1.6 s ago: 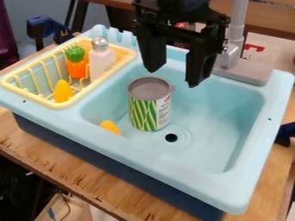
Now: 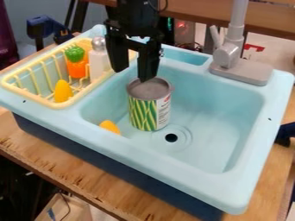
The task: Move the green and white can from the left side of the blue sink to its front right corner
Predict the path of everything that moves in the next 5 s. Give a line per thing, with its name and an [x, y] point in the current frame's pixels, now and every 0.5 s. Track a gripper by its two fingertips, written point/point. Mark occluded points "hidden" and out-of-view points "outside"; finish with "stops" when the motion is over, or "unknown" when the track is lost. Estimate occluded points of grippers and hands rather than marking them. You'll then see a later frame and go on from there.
green and white can: [150, 104] [150, 104] [150, 104] [150, 104] [150, 104] [150, 104] [150, 104] [153, 106] [175, 117] [206, 130] [214, 135]
black robot gripper: [121, 70]/[145, 80] [126, 74]/[149, 84] [131, 77]/[154, 88] [134, 79]/[157, 90] [133, 76]/[156, 87] [131, 76]/[154, 87] [130, 78]/[153, 88] [135, 84]/[158, 93] [157, 97]/[182, 103] [191, 103]/[218, 105] [197, 96]/[228, 102]

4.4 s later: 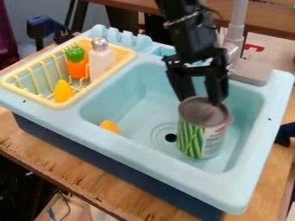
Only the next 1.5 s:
green and white can: [203, 128] [214, 135] stops
black robot gripper: [189, 102]/[215, 104] [199, 101]/[229, 105] [191, 80]/[225, 89] [167, 46]/[205, 56]

